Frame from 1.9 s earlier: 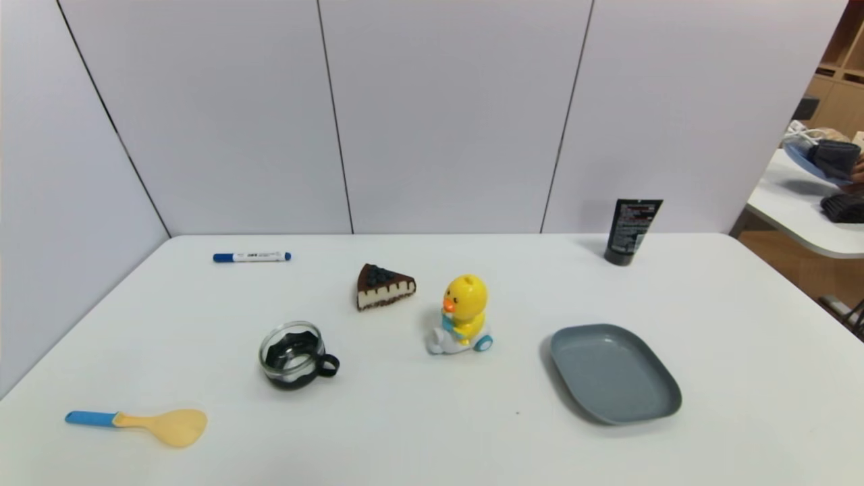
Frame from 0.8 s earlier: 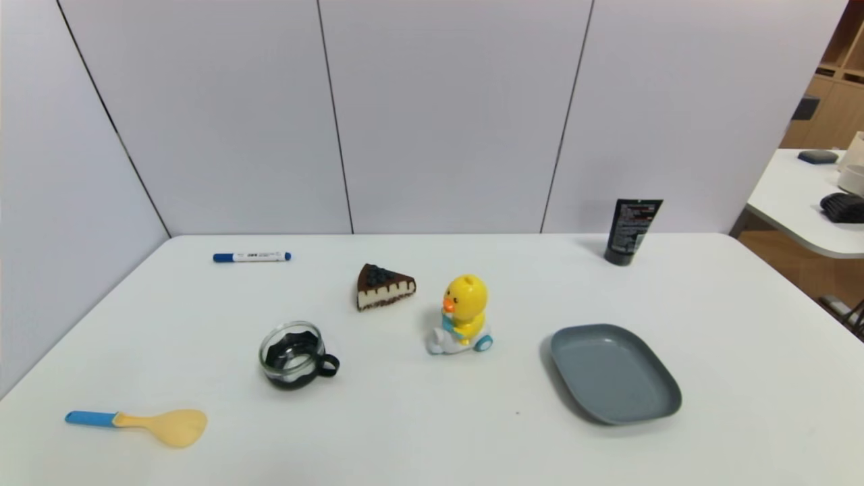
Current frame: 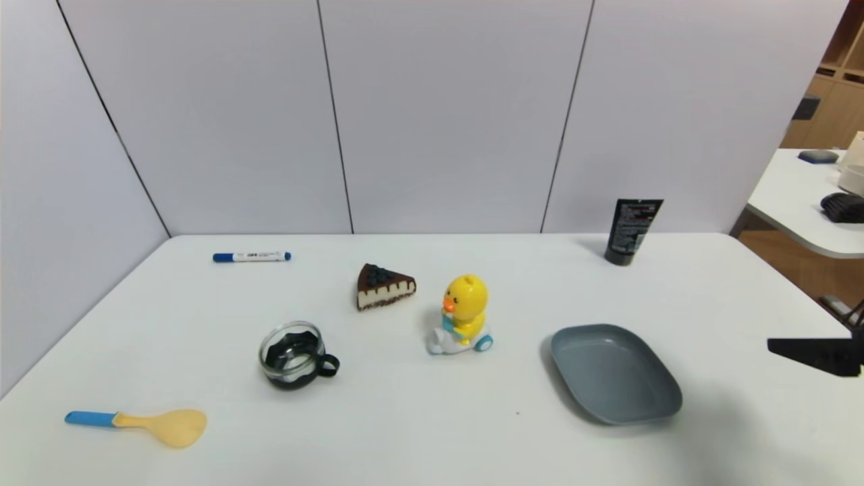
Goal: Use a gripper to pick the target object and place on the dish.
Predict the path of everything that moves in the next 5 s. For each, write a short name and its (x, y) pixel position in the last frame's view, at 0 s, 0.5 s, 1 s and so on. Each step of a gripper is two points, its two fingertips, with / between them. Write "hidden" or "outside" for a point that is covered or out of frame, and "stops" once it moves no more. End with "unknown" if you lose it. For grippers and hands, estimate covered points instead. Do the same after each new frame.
black cosmetic tube: (630, 231) (630, 231) (630, 231) (630, 231) (630, 231) (630, 231) (630, 231) (630, 227) (630, 224) (656, 216) (698, 242)
robot's right gripper: (784, 345)/outside (681, 270)/(755, 271) (623, 238)/(681, 237) (607, 247)/(660, 244) (601, 248)/(654, 245) (600, 245)/(651, 242) (600, 247)/(647, 245) (611, 246)/(635, 245) (614, 241)/(638, 239) (636, 235)/(663, 233) (675, 261)/(707, 258)

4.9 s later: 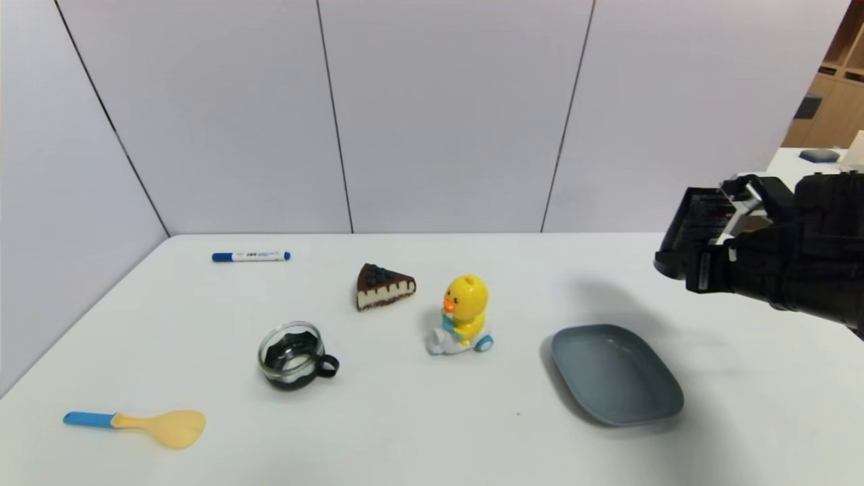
black cosmetic tube: (694, 232) (727, 303) (718, 320) (707, 334) (662, 333) (626, 332) (612, 332) stops
robot's right gripper: (669, 256)/(701, 253) (698, 330)/(732, 322) (701, 373)/(733, 358) (678, 368)/(709, 352) (630, 362)/(658, 347) (596, 355)/(622, 342) (586, 359)/(615, 345) (585, 358)/(632, 336) (632, 367)/(693, 341) (709, 355)/(789, 327) (817, 384)/outside

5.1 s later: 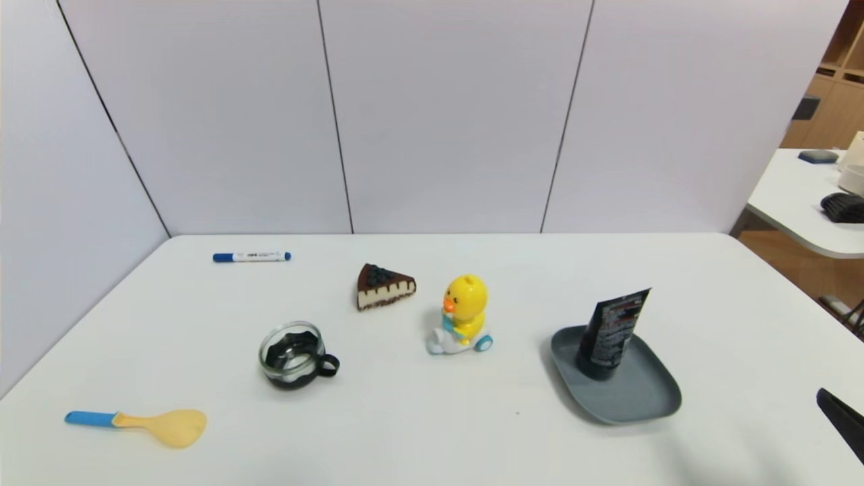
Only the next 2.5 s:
robot's right gripper: (836, 400)/outside (848, 465)/outside (841, 482)/outside outside stops

